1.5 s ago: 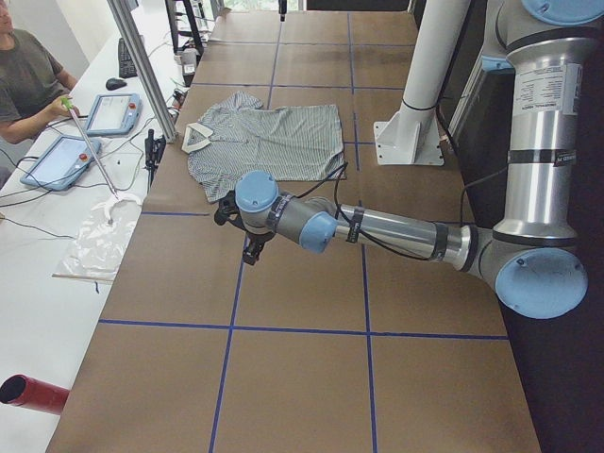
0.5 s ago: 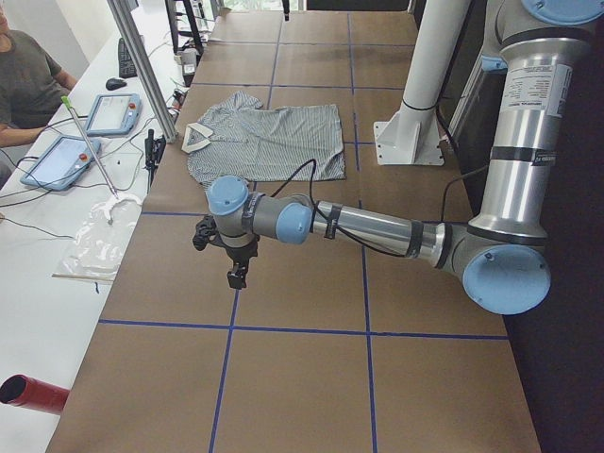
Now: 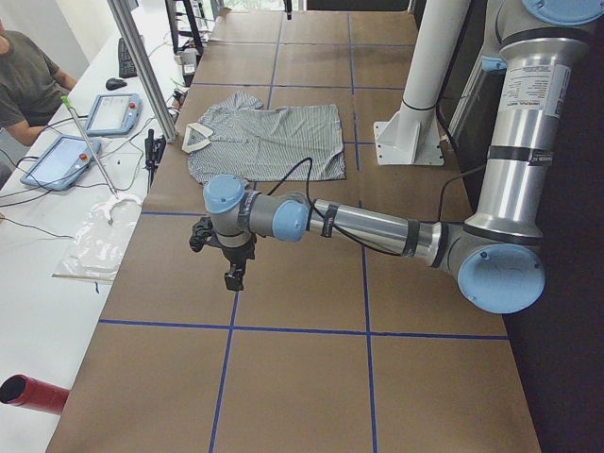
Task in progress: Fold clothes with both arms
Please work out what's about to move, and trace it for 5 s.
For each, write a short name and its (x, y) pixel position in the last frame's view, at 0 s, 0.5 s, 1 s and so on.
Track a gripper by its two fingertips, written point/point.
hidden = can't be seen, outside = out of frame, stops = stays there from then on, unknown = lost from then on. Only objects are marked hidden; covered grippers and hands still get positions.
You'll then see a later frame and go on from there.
robot's left gripper: (239, 288)/(250, 260) (242, 274)/(256, 248) (243, 269)/(258, 244) (241, 270)/(257, 245) (241, 270)/(256, 245) (239, 273)/(255, 248) (239, 273)/(255, 248) (241, 270)/(257, 246) (245, 265)/(261, 240) (243, 260)/(259, 236) (235, 224)/(248, 201)
robot's right gripper: (291, 26)/(288, 19) (272, 47)/(271, 42) (249, 66)/(252, 60) (240, 85)/(247, 79) (241, 95)/(247, 88) (240, 97)/(245, 91) (241, 95)/(241, 95) (240, 102)/(240, 102) (234, 119)/(234, 119) (223, 121)/(224, 120) (219, 118)/(225, 112)

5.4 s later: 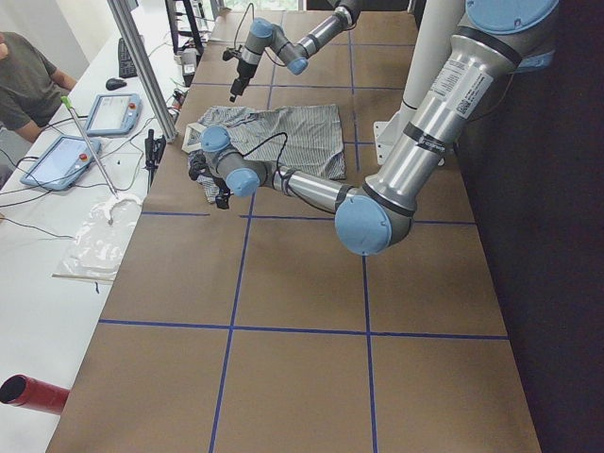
robot's left gripper: (228, 209)/(236, 188) (215, 208)/(221, 189) (214, 207)/(218, 193) (213, 205)/(216, 194) (213, 195)/(213, 195) (209, 198)/(211, 190) (208, 204)/(212, 191) (212, 203)/(215, 193) (211, 186)/(212, 183) (215, 185)/(215, 185) (203, 200)/(205, 195)
robot's right gripper: (231, 106)/(239, 100) (246, 91)/(252, 87) (248, 90)/(255, 85) (249, 90)/(255, 86) (249, 90)/(255, 86) (250, 91)/(256, 86) (251, 92)/(256, 87) (251, 93)/(257, 89) stops

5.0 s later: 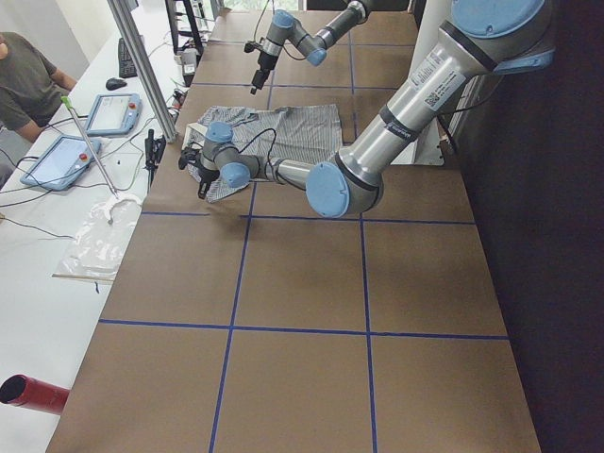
robot's left gripper: (203, 199)/(204, 195) (212, 203)/(215, 193) (213, 199)/(214, 197) (212, 174)/(213, 173) (227, 161)/(227, 160) (221, 157)/(221, 157) (229, 152)/(232, 138) (258, 158)/(261, 141) (263, 161)/(266, 143) stops
robot's right gripper: (253, 96)/(260, 92) (253, 96)/(260, 92) (253, 96)/(260, 92) (254, 96)/(260, 92) (254, 96)/(260, 92) (254, 97)/(260, 92) (265, 96)/(272, 93) (310, 102)/(318, 98) (331, 107)/(340, 102) stops

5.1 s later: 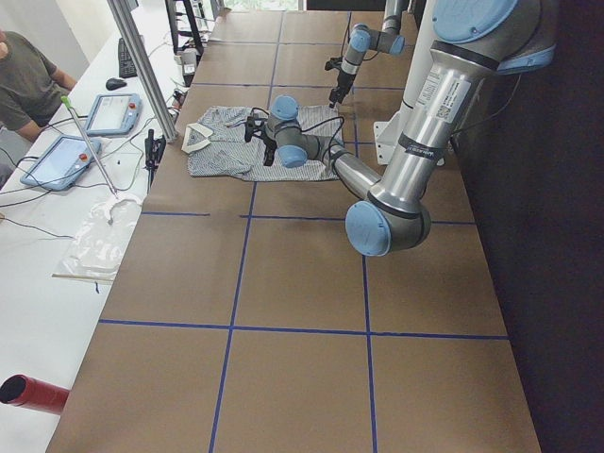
robot's left gripper: (266, 164)/(268, 147) (266, 165)/(269, 147) (267, 168)/(270, 151) (283, 169)/(283, 152) (331, 173)/(327, 158) (348, 180)/(344, 168) (346, 181)/(343, 169) (344, 179)/(342, 173) (344, 165)/(344, 165) (353, 155)/(353, 155) (353, 143)/(353, 143)
robot's right gripper: (332, 110)/(339, 106) (332, 111)/(337, 107) (334, 109)/(335, 108) (333, 106)/(334, 106) (334, 103)/(334, 103) (334, 102)/(334, 102) (334, 102)/(334, 102) (334, 102)/(334, 102) (337, 99)/(337, 99) (348, 89)/(348, 89) (346, 80)/(347, 80)

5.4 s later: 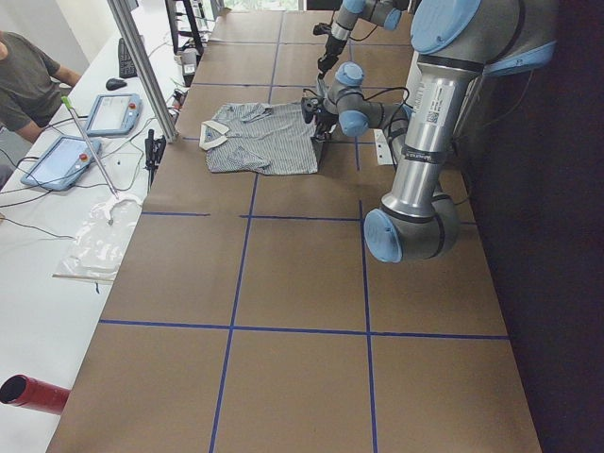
striped polo shirt: (266, 138) (256, 138) (250, 138) stops
robot's left gripper: (315, 139)/(315, 139) (265, 150)/(265, 149) (237, 164)/(237, 164) (231, 173)/(231, 172) (227, 172)/(227, 172) (223, 172)/(223, 172) (222, 173)/(222, 173) (221, 175)/(222, 168) (221, 168)/(221, 158) stops
robot's right gripper: (320, 81)/(320, 81) (275, 86)/(275, 86) (243, 94)/(243, 94) (236, 100)/(237, 100) (235, 100)/(236, 100) (234, 100)/(235, 100) (236, 102)/(236, 102) (233, 103)/(238, 101) (239, 96)/(252, 91) (269, 97)/(282, 93) (278, 106)/(290, 102)

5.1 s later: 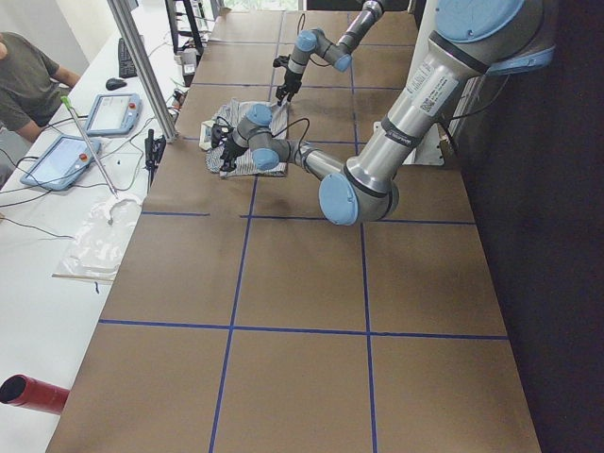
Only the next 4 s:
striped polo shirt: (247, 138) (254, 136) (261, 134) (279, 130) (309, 124) stops
robot's left gripper: (222, 171)/(223, 160) (223, 172)/(223, 161) (223, 171)/(224, 160) (231, 163)/(232, 151) (263, 153)/(262, 141) (304, 155)/(302, 143) (316, 165)/(313, 154) (314, 166)/(312, 159) (302, 162)/(302, 161)
robot's right gripper: (279, 107)/(290, 103) (284, 107)/(285, 107) (291, 101)/(292, 101) (333, 90)/(334, 89) (362, 91)/(364, 88) (345, 86)/(357, 77) (334, 82)/(347, 75) stops

